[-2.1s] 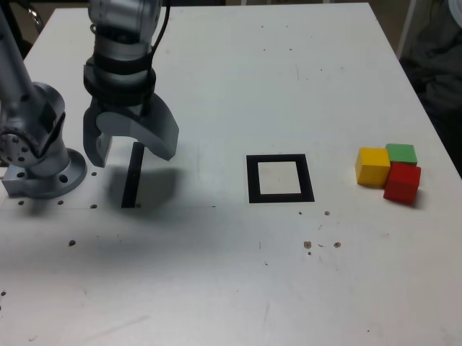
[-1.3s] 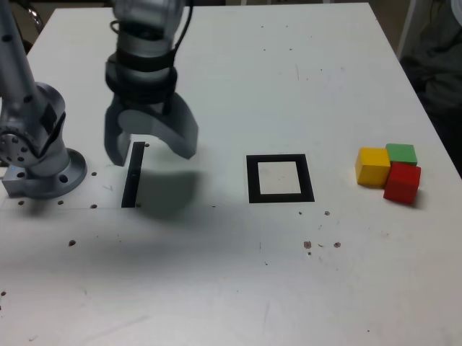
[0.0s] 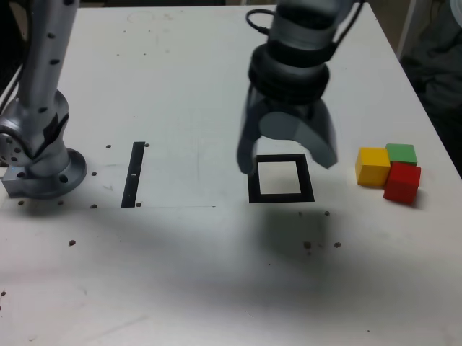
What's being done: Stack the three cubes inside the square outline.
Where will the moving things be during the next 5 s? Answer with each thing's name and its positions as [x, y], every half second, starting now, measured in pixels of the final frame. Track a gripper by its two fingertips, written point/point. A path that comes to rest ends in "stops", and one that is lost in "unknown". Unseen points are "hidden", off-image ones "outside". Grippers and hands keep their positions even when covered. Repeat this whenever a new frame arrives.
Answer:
red cube: [402, 183] [402, 183] [402, 183] [402, 183] [402, 183] [400, 183] [397, 182] [394, 176] [391, 165] [318, 133] [284, 134]
yellow cube: [373, 167] [373, 167] [373, 167] [373, 167] [373, 167] [370, 165] [367, 164] stops
gripper: [319, 179]/[250, 162] [380, 186]/[307, 172] [424, 205]/[348, 193] [439, 214]/[366, 202] [444, 218]/[373, 206] [433, 213]/[378, 204] [401, 210]/[380, 206] [399, 210]/[379, 206] [399, 192]/[377, 189] [323, 158]/[303, 154] [287, 161]/[267, 159]

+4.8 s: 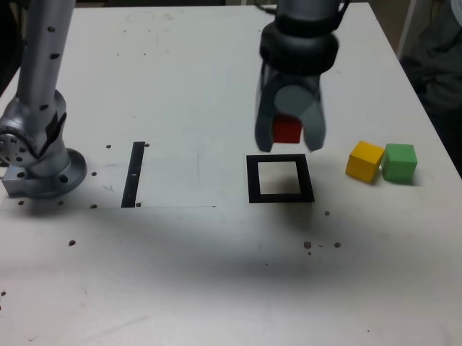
red cube: [287, 124] [279, 149] [282, 164] [282, 166] stops
gripper: [295, 148]/[275, 146] [288, 173]/[269, 170] [290, 188]/[271, 185] [324, 195]/[268, 187] [327, 196]/[264, 186] [329, 146]/[265, 135] [366, 150]/[300, 134] [386, 167]/[324, 137] [387, 182]/[328, 149] [378, 205]/[325, 169] [380, 213]/[331, 178]

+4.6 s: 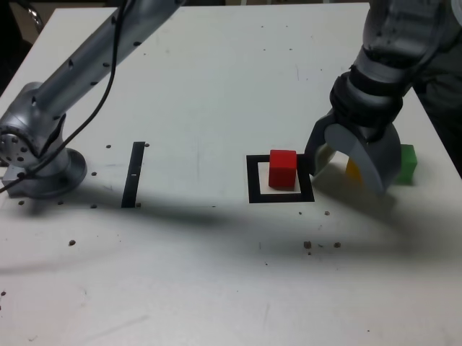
yellow cube: [365, 161] [364, 161] [363, 161] [357, 159] [347, 143] [326, 123] [297, 123] [285, 130] [285, 140] [284, 148] [284, 148]
gripper: [377, 207]/[325, 171] [379, 212]/[332, 178] [364, 195]/[337, 177] [353, 185]/[337, 175] [353, 174]/[337, 164] [326, 141]/[308, 134] [292, 144]/[273, 139] [289, 161]/[270, 155] [287, 171]/[268, 165] [326, 188]/[263, 168] [326, 181]/[262, 161]

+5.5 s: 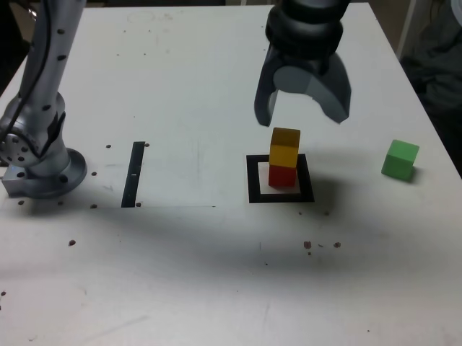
green cube: [400, 160] [400, 160] [400, 160] [400, 160] [400, 160] [399, 160] [386, 159] [357, 128] [327, 98] [298, 99] [283, 108]
gripper: [336, 135]/[271, 117] [391, 130]/[322, 112] [432, 154]/[363, 133] [439, 174]/[376, 153] [410, 178]/[377, 167] [398, 173]/[381, 166] [399, 174]/[382, 167] [400, 159]/[382, 152] [345, 117]/[325, 112] [303, 111]/[283, 108] [290, 123]/[271, 119]

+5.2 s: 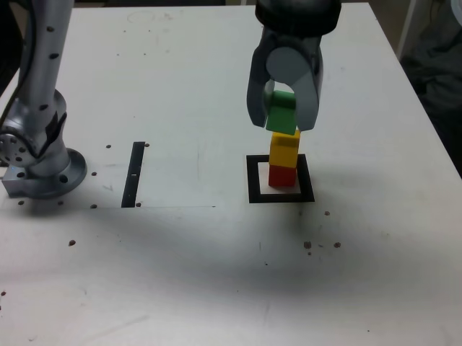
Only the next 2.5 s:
green cube: [282, 112] [285, 119] [288, 125] stops
gripper: [292, 126]/[272, 122] [293, 133]/[274, 128] [341, 143]/[270, 125] [334, 135]/[263, 117] [278, 116]/[208, 98] [209, 131]/[142, 114]

